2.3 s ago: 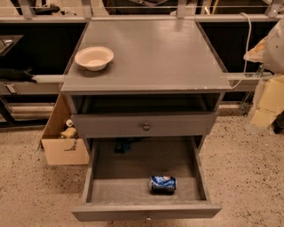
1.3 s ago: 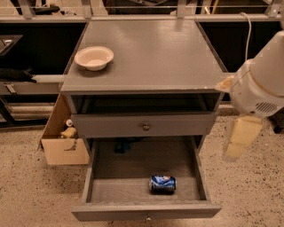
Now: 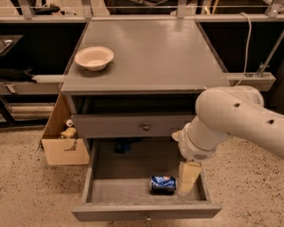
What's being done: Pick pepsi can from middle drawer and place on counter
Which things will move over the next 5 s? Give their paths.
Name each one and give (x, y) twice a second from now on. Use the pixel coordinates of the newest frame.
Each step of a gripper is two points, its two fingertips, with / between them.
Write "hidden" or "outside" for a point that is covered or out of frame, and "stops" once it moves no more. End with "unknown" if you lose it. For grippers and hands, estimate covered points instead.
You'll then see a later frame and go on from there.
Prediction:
blue pepsi can: (163, 184) (163, 184) (163, 184) (163, 184) (163, 184) (163, 184) (163, 184) (161, 181) (161, 177) (163, 171) (164, 166)
robot gripper: (182, 193)/(172, 135) (169, 191)/(162, 141) (162, 192)/(157, 145) (160, 194)/(155, 150) (161, 194)/(158, 154) (162, 195)/(160, 156) (161, 194)/(159, 157) (160, 190)/(159, 167) (162, 185)/(161, 167) (164, 181)/(163, 162) (166, 176)/(165, 157)

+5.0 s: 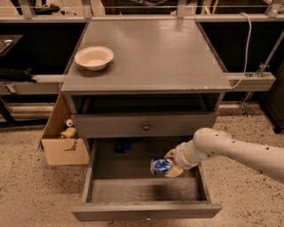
blue pepsi can: (164, 166) (165, 162) (169, 146) (172, 132) (173, 125) (176, 99) (177, 74) (177, 64) (175, 59) (173, 58) (172, 60)
robot gripper: (166, 176)/(165, 157) (167, 171)/(165, 152) (171, 156)/(169, 136) (174, 143)/(173, 121) (175, 137)/(174, 114) (177, 111)/(177, 88) (178, 88)/(180, 65) (176, 76)/(179, 57) (173, 69)/(177, 52) (170, 68)/(176, 50) (167, 67)/(177, 50)

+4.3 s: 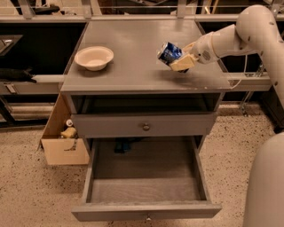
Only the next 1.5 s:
blue pepsi can: (174, 58) (172, 59) (168, 60) (165, 60)
robot gripper: (171, 68)/(176, 51) (168, 68)/(177, 50) (167, 71)/(179, 47) (167, 74)/(182, 44)

